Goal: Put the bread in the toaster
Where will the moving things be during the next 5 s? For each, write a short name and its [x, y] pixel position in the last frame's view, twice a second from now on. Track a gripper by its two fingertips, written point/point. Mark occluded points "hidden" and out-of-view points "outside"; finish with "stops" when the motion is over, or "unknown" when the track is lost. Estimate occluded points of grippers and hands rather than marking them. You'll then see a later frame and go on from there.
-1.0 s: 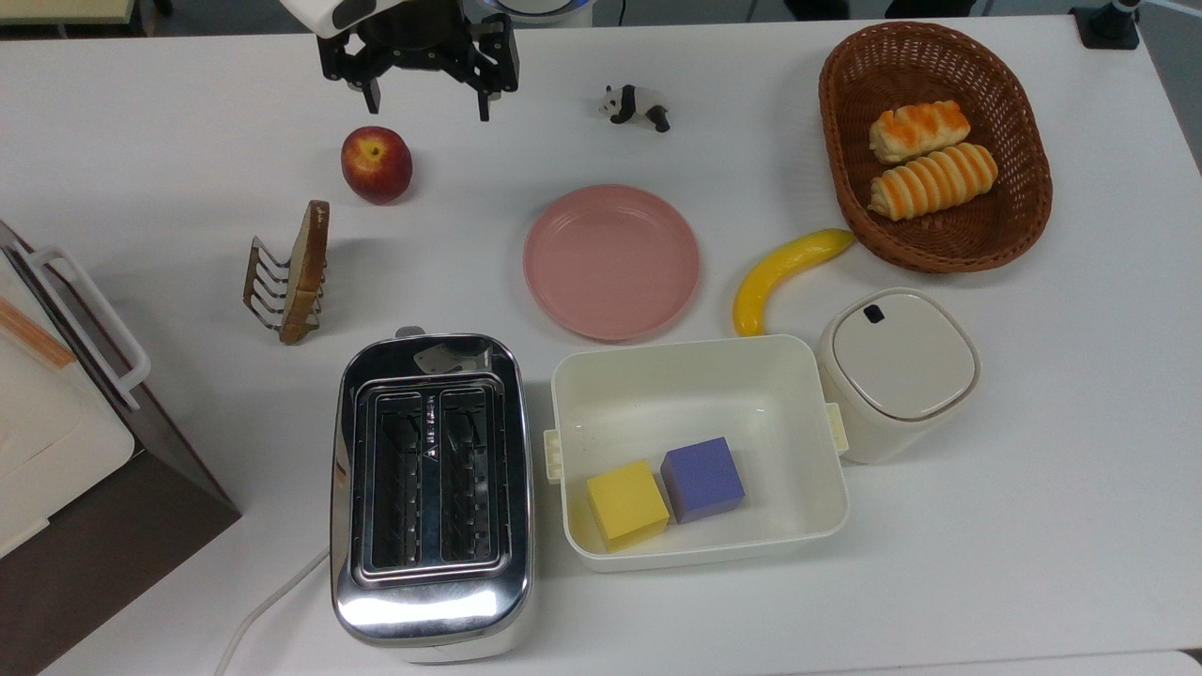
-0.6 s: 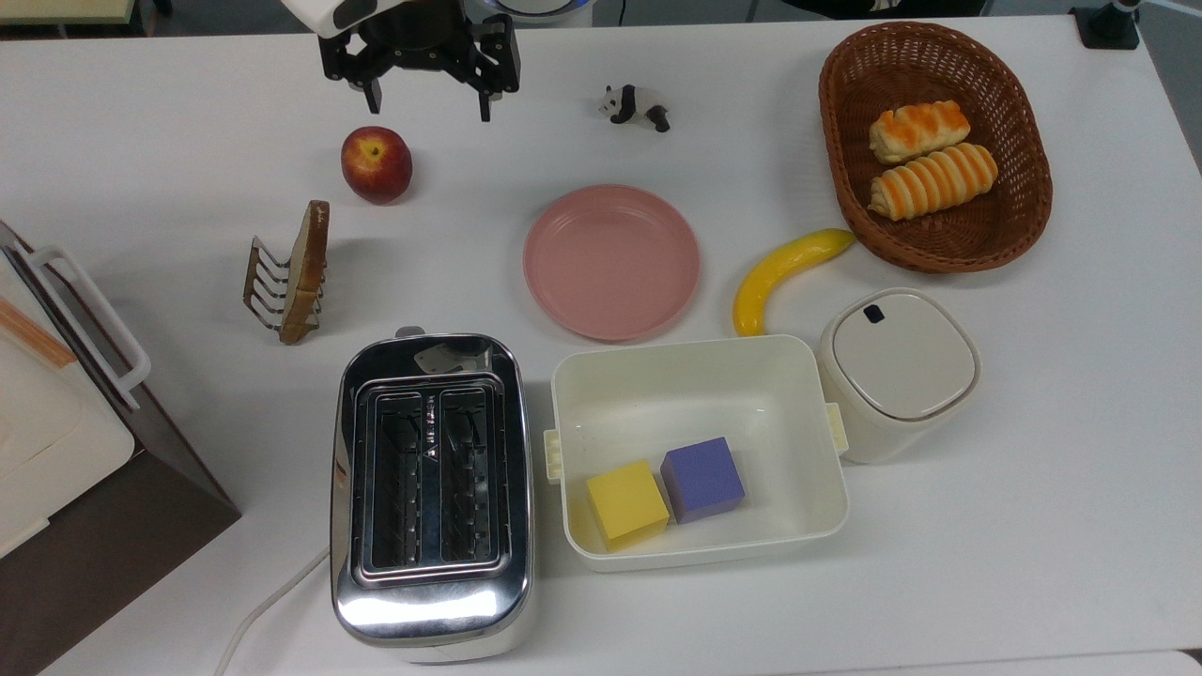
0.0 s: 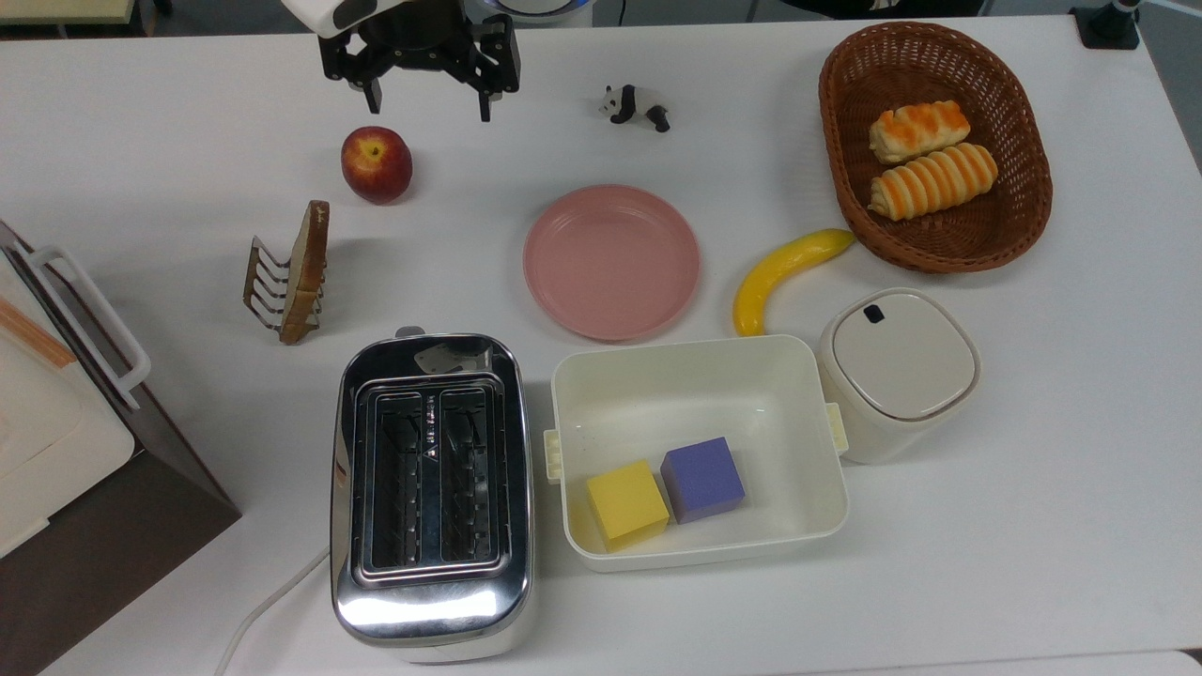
slice of bread: [306, 270] [306, 270] [306, 270] [306, 270] [306, 270] [306, 270] [306, 270] [306, 271] [302, 278] [274, 255] [288, 290]
gripper: [382, 104]/[484, 112] [382, 104]/[484, 112] [383, 104]/[484, 112] [383, 105]/[484, 113] [383, 109]/[484, 116] [345, 153]/[444, 166] [286, 214]/[375, 232] [282, 222]/[359, 238] [305, 243]/[320, 246] [275, 205]/[288, 208] [280, 206]/[294, 209]

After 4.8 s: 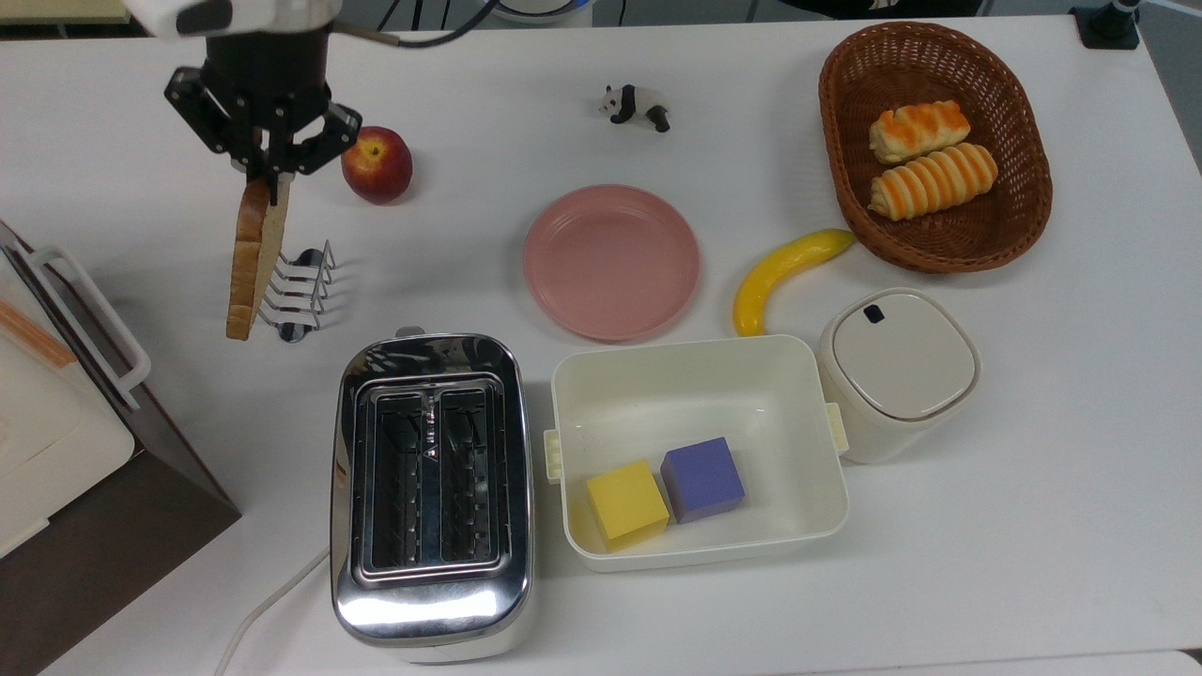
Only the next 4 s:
slice of bread: [257, 252] [319, 329] [447, 415] [471, 442] [478, 420] [474, 449] [471, 478] stops
gripper: [259, 194]/[272, 197] [318, 246]/[332, 250] [455, 355]/[469, 357] [484, 369]/[497, 371] [476, 348]/[489, 349] [480, 330]/[523, 333] [437, 342]/[514, 351] [417, 308]/[529, 324] [408, 146]/[512, 168]

